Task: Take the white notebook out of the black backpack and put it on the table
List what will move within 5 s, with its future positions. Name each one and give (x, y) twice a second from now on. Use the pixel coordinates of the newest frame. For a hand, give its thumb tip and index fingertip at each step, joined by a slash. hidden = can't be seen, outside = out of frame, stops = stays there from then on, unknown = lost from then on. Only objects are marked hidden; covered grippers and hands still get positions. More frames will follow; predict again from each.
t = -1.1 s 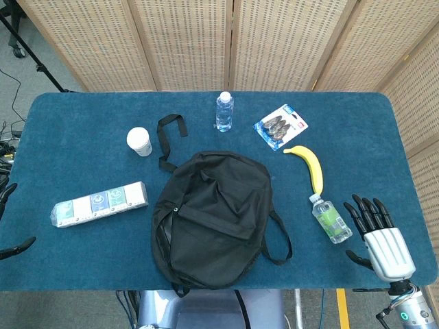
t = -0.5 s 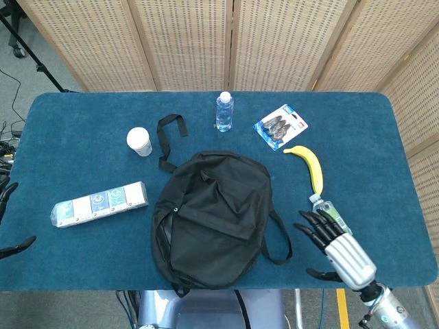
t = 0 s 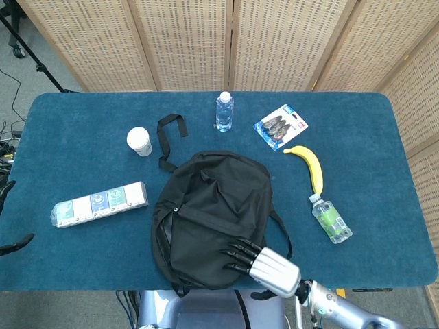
left robot hand: (34, 234)/(15, 182) (34, 234)/(15, 181) (34, 234)/(15, 181) (52, 241)/(43, 189) (74, 249)/(73, 199) (90, 257)/(97, 210) (126, 262)/(145, 221) (160, 266)/(184, 230) (189, 270)/(218, 239) (205, 264)/(232, 234) (215, 254)/(239, 228)
right robot hand: (251, 295)/(225, 266) (237, 287)/(223, 263) (231, 281)/(223, 259) (226, 252)/(224, 237) (227, 228)/(229, 210) (228, 217)/(228, 201) (234, 205)/(236, 192) (236, 202)/(239, 189) stops

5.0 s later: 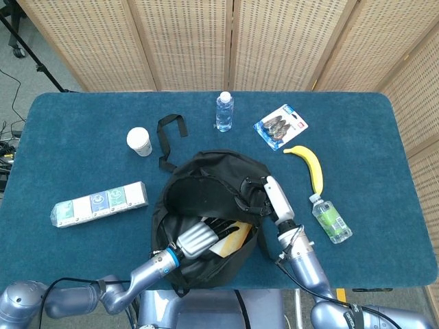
white notebook with yellow spine: (224, 232) (224, 227) (223, 223) (220, 220) (201, 223) (137, 232) (100, 195) (87, 199) (97, 200) stops
left robot hand: (215, 254)/(239, 228) (222, 243)/(239, 224) (221, 237)/(229, 227) (211, 236)/(220, 226) (183, 232)/(195, 223) (132, 205)/(143, 195) (85, 173)/(94, 164) (82, 172)/(87, 155) (90, 178)/(86, 131) (76, 188)/(70, 142) (63, 208)/(54, 164)
right robot hand: (238, 204)/(241, 191) (237, 203)/(240, 190) (240, 201)/(242, 187) (248, 194)/(250, 181) (258, 187)/(261, 175) (260, 190)/(264, 178) (256, 197)/(259, 184) (254, 201)/(257, 188) (251, 208)/(252, 194) (284, 215)/(271, 195) (344, 222)/(327, 188)

